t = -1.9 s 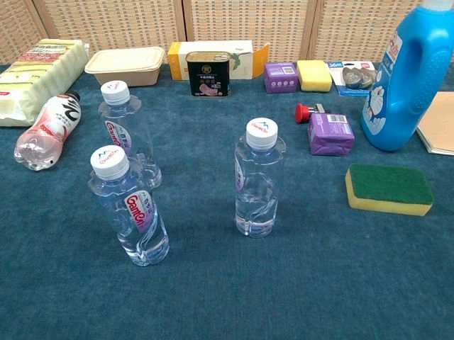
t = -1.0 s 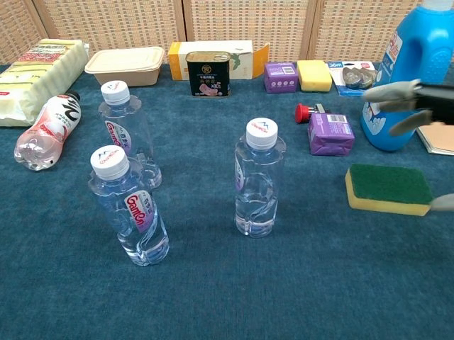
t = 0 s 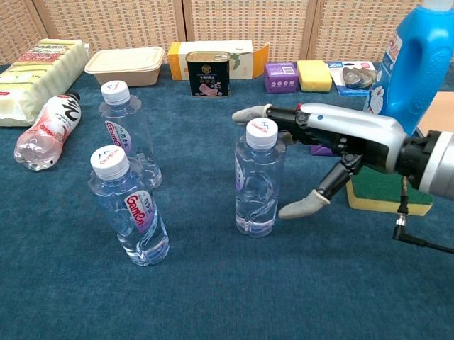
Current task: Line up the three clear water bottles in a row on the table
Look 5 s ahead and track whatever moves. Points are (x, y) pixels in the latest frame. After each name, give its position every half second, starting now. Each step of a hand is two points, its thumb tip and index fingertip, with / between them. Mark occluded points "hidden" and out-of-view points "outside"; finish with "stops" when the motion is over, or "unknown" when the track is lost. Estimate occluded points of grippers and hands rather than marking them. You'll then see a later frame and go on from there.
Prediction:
clear water bottle with white cap: (258, 179) (258, 179) (258, 180) (271, 138) (311, 140) (334, 144) (342, 148) stops
right robot hand: (280, 214)/(233, 117) (248, 205)/(211, 120) (232, 197)/(218, 157) (239, 145)/(237, 123) (280, 144)/(279, 126) (305, 149)/(294, 123) (323, 149)/(300, 87) (409, 143)/(376, 48) outside outside outside

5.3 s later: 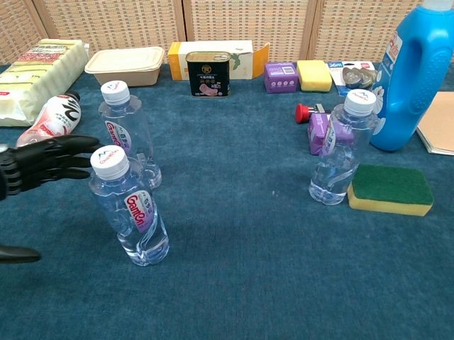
clear water bottle with white cap: (130, 208) (130, 207) (136, 202) (162, 176) (225, 130) (267, 138) (277, 150) stops
left robot hand: (39, 256)/(98, 141) (108, 249)/(149, 158) (153, 225)/(165, 199) (183, 199)/(190, 176) (246, 149)/(243, 119) (287, 152)/(281, 121) (296, 167)/(289, 130) (298, 144)/(297, 87) (300, 118)/(304, 42) outside (49, 67)/(71, 24)

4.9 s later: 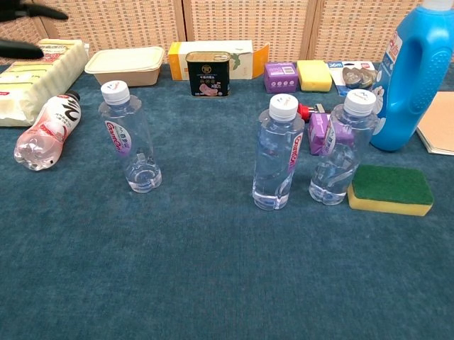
clear water bottle with white cap: (131, 138) (131, 138) (131, 138) (129, 144) (142, 147) (166, 151) (190, 163) (195, 157) (197, 157) (193, 157) (186, 156)
left robot hand: (43, 53)/(67, 16) (74, 122)/(85, 53) (126, 158)/(132, 88) (154, 169)/(158, 138) (172, 171)/(172, 165) (195, 177)/(191, 171) (216, 190)/(211, 184) (220, 182)/(215, 177) (222, 182)/(220, 166) (217, 184)/(231, 120) (207, 179)/(217, 104)

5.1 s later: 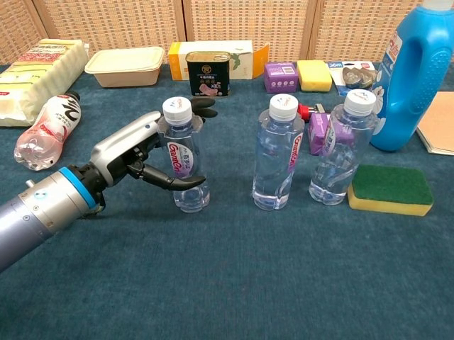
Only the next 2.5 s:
left robot hand: (205, 178)/(214, 101) (186, 173)/(196, 90) (155, 172)/(170, 84) (131, 174)/(150, 81) outside outside

